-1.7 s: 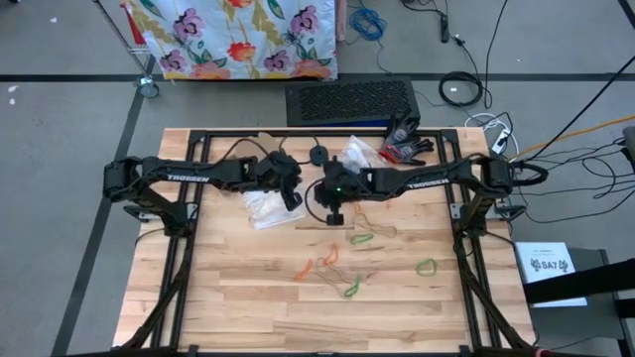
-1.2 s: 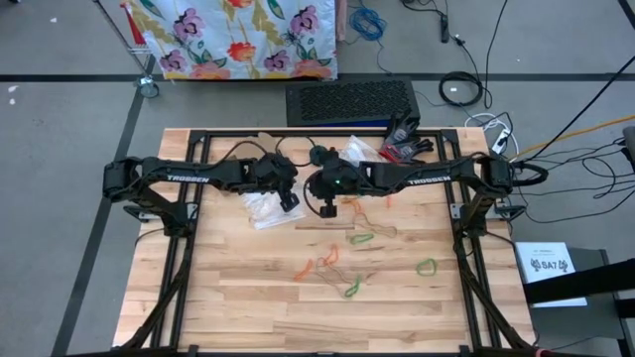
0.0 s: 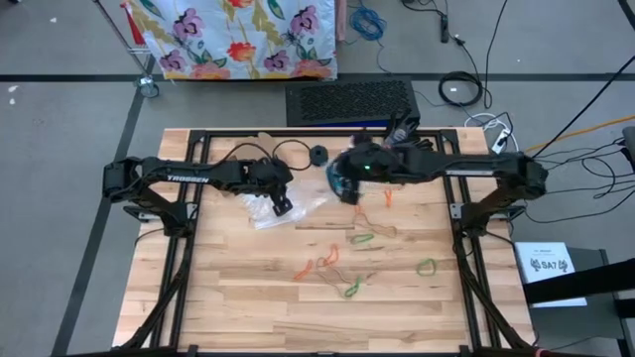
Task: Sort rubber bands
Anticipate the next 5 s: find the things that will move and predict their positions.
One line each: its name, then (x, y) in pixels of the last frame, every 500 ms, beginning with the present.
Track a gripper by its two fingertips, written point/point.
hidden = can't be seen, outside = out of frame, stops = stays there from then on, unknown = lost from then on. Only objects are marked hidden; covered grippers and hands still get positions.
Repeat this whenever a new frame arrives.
orange rubber band: (355, 206) (355, 206) (355, 206) (355, 206) hidden hidden hidden hidden hidden (312, 186) (314, 187)
robot's left gripper: (285, 187)/(286, 188) (281, 185)/(281, 186) (281, 192)/(282, 193) (286, 189)/(286, 189) (288, 188)/(288, 189) (302, 197)/(302, 198) stops
robot's right gripper: (331, 174)/(334, 162) (364, 209)/(368, 203) (358, 205)/(362, 200) (357, 203)/(359, 201) (334, 197)/(334, 197) (309, 189)/(309, 189) (310, 199)/(310, 199) (312, 194)/(312, 194) (309, 191)/(309, 190) (313, 186)/(315, 177) (366, 175)/(372, 169)

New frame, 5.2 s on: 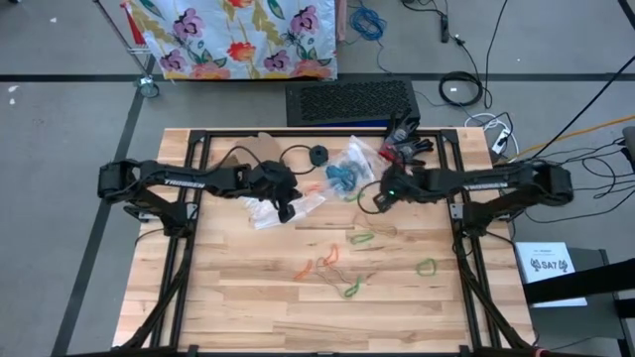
clear zip bag: (310, 196) (308, 197) (309, 200) (309, 200) (308, 201) (308, 201) (308, 200) (307, 203) (304, 212) (301, 222) (300, 227)
orange rubber band: (310, 190) (308, 191) (309, 196) (309, 196) hidden hidden hidden hidden hidden hidden (293, 226)
orange rubber band: (314, 187) (312, 188) (313, 193) (313, 193) hidden hidden hidden hidden hidden hidden (296, 224)
robot's left gripper: (301, 195)/(302, 195) (301, 196)/(301, 196) (302, 200)/(302, 201) (302, 200)/(303, 200) (301, 201)/(301, 201) (305, 201)/(305, 202) (307, 202)/(307, 203) (298, 197)/(298, 198) (296, 206)/(296, 207) (289, 221)/(289, 222) (283, 234)/(284, 235)
robot's right gripper: (384, 188)/(390, 184) (387, 197)/(393, 194) (358, 190)/(359, 190) (317, 187)/(317, 187) (300, 194)/(300, 194) (306, 191)/(306, 191) (306, 191)/(306, 191) (308, 196)/(308, 187) (308, 231)/(307, 222) (305, 257)/(302, 249) (306, 273)/(304, 265)

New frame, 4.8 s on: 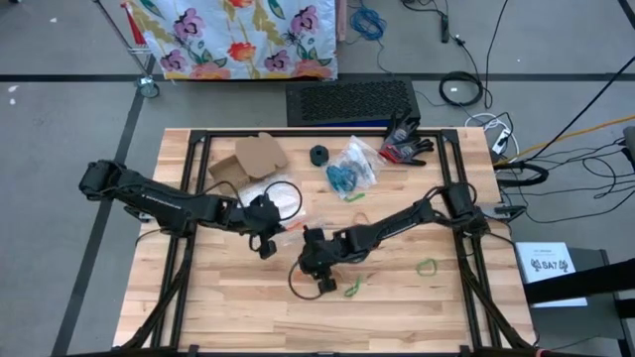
clear zip bag: (300, 227) (301, 226) (302, 226) (303, 224) (305, 221) (305, 224) (305, 231) (304, 229) (306, 215) (306, 208) (306, 208)
orange rubber band: (293, 226) hidden hidden hidden hidden hidden (302, 229) (301, 226) (303, 216) hidden hidden
orange rubber band: (296, 224) hidden hidden hidden hidden hidden (304, 227) (303, 224) (305, 214) hidden hidden
orange rubber band: (294, 226) hidden hidden hidden hidden hidden (303, 230) (302, 227) (304, 217) hidden hidden
orange rubber band: (303, 270) (302, 255) (301, 241) (299, 228) (297, 222) hidden (307, 227) (307, 224) (308, 214) hidden hidden
orange rubber band: hidden hidden hidden (330, 256) (330, 256) (330, 256) (330, 256) (330, 255) (330, 253) hidden (299, 212)
robot's left gripper: (284, 228)/(284, 229) (286, 238)/(286, 239) (292, 239)/(293, 240) (296, 230)/(296, 230) (298, 231)/(298, 232) (294, 229)/(294, 229) (294, 234)/(294, 234) (293, 237)/(293, 238) (294, 211)/(294, 212) stops
robot's right gripper: (305, 272)/(303, 263) (306, 266)/(306, 265) (291, 236)/(291, 236) (306, 233)/(306, 233) (300, 217)/(300, 217) (309, 220)/(310, 210) (333, 246)/(334, 238) (337, 248)/(338, 244) (338, 217)/(338, 217) (299, 197)/(299, 197) (306, 199)/(306, 199)

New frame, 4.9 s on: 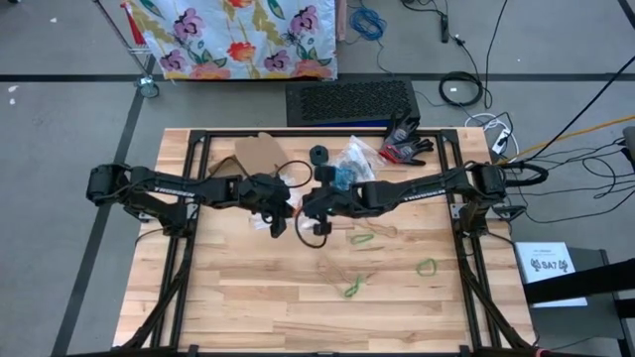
orange rubber band: (299, 212) (301, 212) (303, 212) (304, 213) (305, 214) (306, 214) (307, 212) (307, 210) hidden hidden (310, 205)
robot's right gripper: (303, 197)/(303, 197) (305, 207)/(305, 207) (307, 211)/(307, 211) (321, 214)/(321, 214) (321, 210)/(321, 210) (308, 210)/(308, 210) (311, 212)/(311, 207) (307, 213)/(307, 207) (309, 210)/(310, 207) (313, 213)/(313, 211) (337, 219)/(337, 217)

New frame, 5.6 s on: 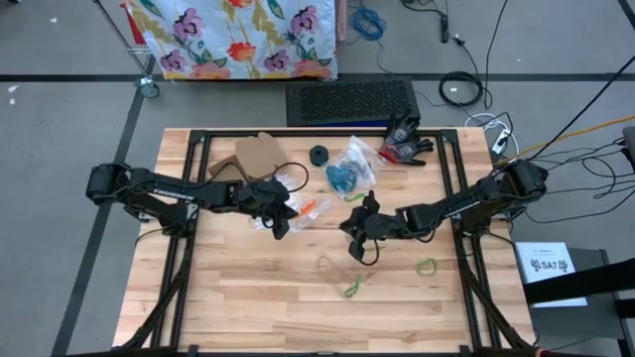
clear zip bag: (311, 208) (314, 207) (313, 215) (311, 220) (310, 221) (309, 220) (309, 220) (310, 219) (310, 217) (307, 215) (304, 215)
orange rubber band: (305, 210) (308, 209) (308, 215) (305, 219) (303, 220) (303, 219) (305, 223) (306, 222) (308, 221) hidden hidden
orange rubber band: (307, 208) (310, 207) (310, 214) (307, 218) (304, 219) (304, 218) (306, 223) (307, 222) (309, 221) hidden hidden
orange rubber band: (306, 210) (309, 209) (309, 216) (306, 220) (303, 221) (303, 220) (305, 224) (306, 223) (308, 222) hidden hidden
orange rubber band: (309, 206) (312, 205) (312, 212) (308, 217) (305, 219) (305, 218) (307, 224) (308, 223) (309, 222) hidden hidden
orange rubber band: (311, 205) (314, 204) (313, 211) (309, 216) (305, 218) (305, 217) (306, 222) (307, 221) (309, 220) hidden hidden
robot's left gripper: (297, 214)/(297, 215) (302, 211)/(302, 212) (301, 219)/(301, 220) (298, 222)/(298, 222) (297, 222)/(298, 223) (298, 222)/(298, 223) (298, 226)/(298, 227) (300, 219)/(300, 220) (301, 213)/(302, 215) (299, 201)/(301, 208) (280, 201)/(282, 209)
robot's right gripper: (339, 227)/(340, 225) (330, 228)/(330, 227) (316, 227)/(315, 222) (309, 225)/(307, 220) (305, 219)/(304, 216) (309, 219)/(308, 216) (313, 216)/(312, 214) (309, 217)/(309, 217) (310, 220)/(310, 220) (314, 216)/(314, 216) (316, 210)/(316, 210)

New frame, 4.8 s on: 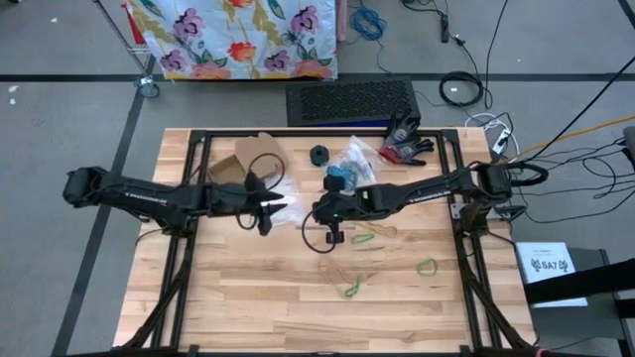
robot's left gripper: (284, 197)/(287, 205) (279, 201)/(282, 208) (285, 208)/(286, 215) (286, 213)/(286, 213) (285, 211)/(285, 211) (286, 211)/(286, 211) (286, 211)/(286, 211) (286, 211)/(286, 211) (286, 210)/(286, 210) (284, 204)/(284, 204) (283, 202)/(283, 202)
robot's right gripper: (316, 210)/(316, 210) (314, 214)/(314, 214) (313, 215)/(313, 215) (313, 214)/(313, 214) (296, 207)/(297, 200) (279, 213)/(279, 206) (282, 210)/(282, 204) (283, 208)/(283, 207) (291, 210)/(291, 209) (309, 219)/(309, 219) (316, 220)/(316, 219)

